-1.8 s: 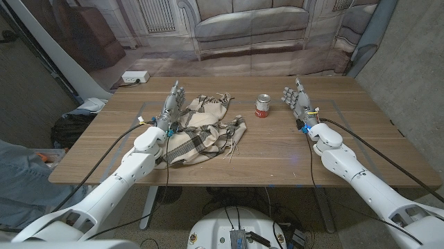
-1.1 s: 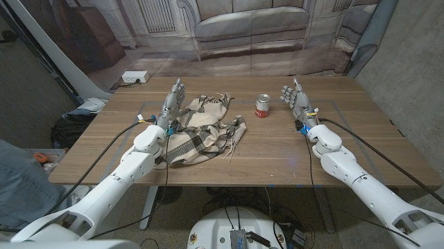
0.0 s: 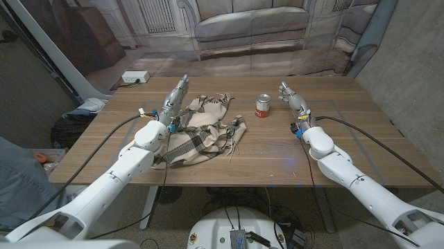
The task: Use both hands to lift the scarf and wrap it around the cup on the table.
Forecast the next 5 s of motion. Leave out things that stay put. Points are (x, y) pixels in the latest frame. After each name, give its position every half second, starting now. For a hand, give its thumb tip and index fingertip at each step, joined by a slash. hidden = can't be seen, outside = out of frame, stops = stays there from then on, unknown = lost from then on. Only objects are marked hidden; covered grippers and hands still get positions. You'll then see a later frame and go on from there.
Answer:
right robot hand: (283, 82)/(280, 87) (274, 89)/(276, 87) (265, 96)/(272, 88) (259, 102)/(269, 89) (257, 105)/(268, 92) (257, 106)/(266, 96) (257, 108)/(264, 98) (256, 110)/(263, 99) (256, 112)/(262, 101) stops

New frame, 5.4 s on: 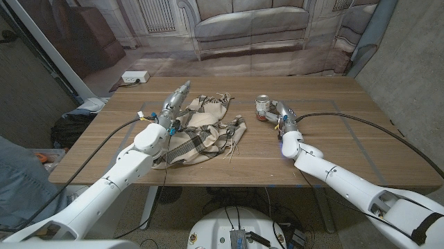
red and white soup can: (262, 108) (264, 105) (265, 103) (265, 101) (264, 101) stops
left robot hand: (187, 88)/(189, 81) (189, 92)/(188, 82) (190, 95)/(185, 84) (188, 101)/(182, 87) (185, 107)/(182, 91) (183, 113)/(186, 99) (182, 119)/(187, 104) (182, 125)/(190, 111) (183, 125)/(190, 115) (183, 125)/(189, 118) (182, 115)/(189, 109)
right robot hand: (258, 113)/(259, 104) (257, 109)/(261, 101) (257, 106)/(263, 99) (257, 105)/(264, 97) (257, 105)/(263, 96) (256, 105)/(262, 95) stops

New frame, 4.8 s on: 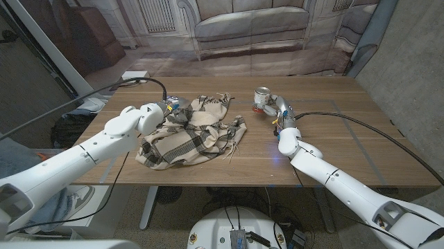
beige plaid scarf: (196, 134) (195, 133) (194, 131) (194, 127) (199, 121) (203, 115) (207, 111) (210, 110) (213, 110) stops
red and white soup can: (261, 100) (262, 99) (263, 99) (262, 97) (258, 97) (253, 102) (250, 106) (250, 102) (245, 97) (241, 91) (241, 85)
left robot hand: (182, 120)/(188, 113) (183, 107)/(191, 103) (185, 96)/(191, 92) (192, 82)/(197, 77) (211, 62)/(218, 55) (227, 36)/(234, 28) (242, 14)/(248, 8) (254, 13)/(260, 7) (268, 13)/(273, 8) (272, 19)/(278, 15) (271, 31)/(278, 27)
right robot hand: (253, 104)/(260, 96) (254, 104)/(261, 95) (255, 104)/(262, 95) (254, 102)/(262, 92) (250, 103)/(256, 93) (246, 108)/(252, 97) (244, 111)/(250, 101) (242, 108)/(249, 96) (238, 103)/(245, 90) (233, 98)/(241, 84) (233, 91)/(242, 77)

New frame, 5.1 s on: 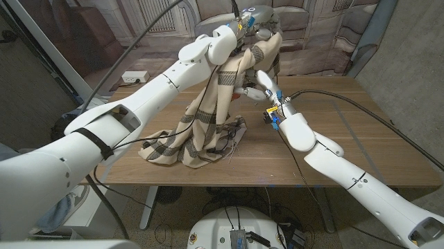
beige plaid scarf: (212, 114) (211, 115) (217, 111) (220, 108) (223, 110) (221, 123) (221, 125) (223, 123) (225, 121) (230, 119) (237, 117)
red and white soup can: (241, 84) (249, 76) (255, 63) (263, 56) (262, 44) (259, 32) (268, 32) (266, 46) (262, 63) (253, 75) (242, 84)
left robot hand: (271, 34)/(277, 30) (269, 39)/(276, 35) (257, 44)/(266, 39) (246, 48)/(255, 42) (243, 56)/(253, 51) (246, 63)/(256, 59) (249, 72)/(259, 67) (257, 64)/(267, 59) (265, 51)/(275, 45) (273, 41)/(283, 36) (281, 34)/(289, 29)
right robot hand: (233, 90)/(242, 75) (239, 82)/(248, 68) (244, 68)/(256, 56) (254, 60)/(264, 49) (255, 47)/(264, 38) (254, 33)/(264, 28) (262, 33)/(272, 28) (260, 48)/(270, 41) (256, 65)/(264, 58) (248, 78)/(255, 70) (237, 87)/(243, 78)

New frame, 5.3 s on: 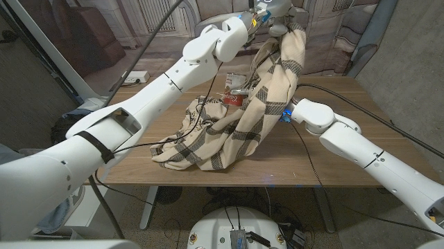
beige plaid scarf: (241, 116) (243, 117) (246, 118) (249, 115) (254, 110) (258, 109) (263, 110) (268, 113) (274, 116) (279, 114) (280, 112)
red and white soup can: (235, 90) (244, 80) (252, 70) (259, 55) (269, 36) (275, 32) (279, 32) (284, 40) (288, 52) (291, 70) (286, 77)
left robot hand: (286, 30)/(293, 24) (271, 34)/(278, 28) (256, 37)/(263, 32) (250, 51)/(258, 46) (256, 71)/(264, 66) (258, 86)/(266, 81) (259, 100)/(266, 94) (265, 97)/(273, 90) (271, 83)/(280, 76) (272, 48)/(281, 43) (266, 29)/(274, 25)
right robot hand: (231, 92)/(236, 83) (240, 82)/(245, 73) (248, 72)/(254, 64) (257, 57)/(263, 48) (266, 38)/(274, 31) (270, 34)/(279, 27) (273, 33)/(284, 27) (277, 40)/(288, 35) (282, 51)/(292, 47) (285, 70)/(294, 65) (282, 77)/(290, 71)

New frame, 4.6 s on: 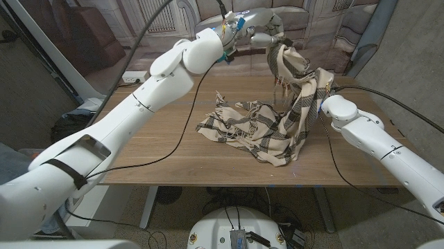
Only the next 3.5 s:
beige plaid scarf: (280, 113) (280, 111) (280, 109) (282, 105) (286, 101) (287, 92) (285, 94) (284, 97)
red and white soup can: (291, 73) (285, 77) (279, 82) (275, 72) (275, 60) (277, 48) (277, 50) (276, 52)
left robot hand: (273, 41)/(282, 37) (264, 26)/(272, 22) (256, 11)/(262, 7) (250, 19)/(255, 15) (245, 40)/(248, 36) (248, 64)/(250, 60) (243, 65)/(246, 61) (237, 67)/(241, 62)
right robot hand: (286, 74)/(295, 68) (281, 78)/(289, 72) (276, 82)/(283, 75) (273, 72)/(279, 65) (273, 60)/(280, 53) (275, 48)/(282, 41) (275, 50)/(282, 43) (274, 52)/(281, 45)

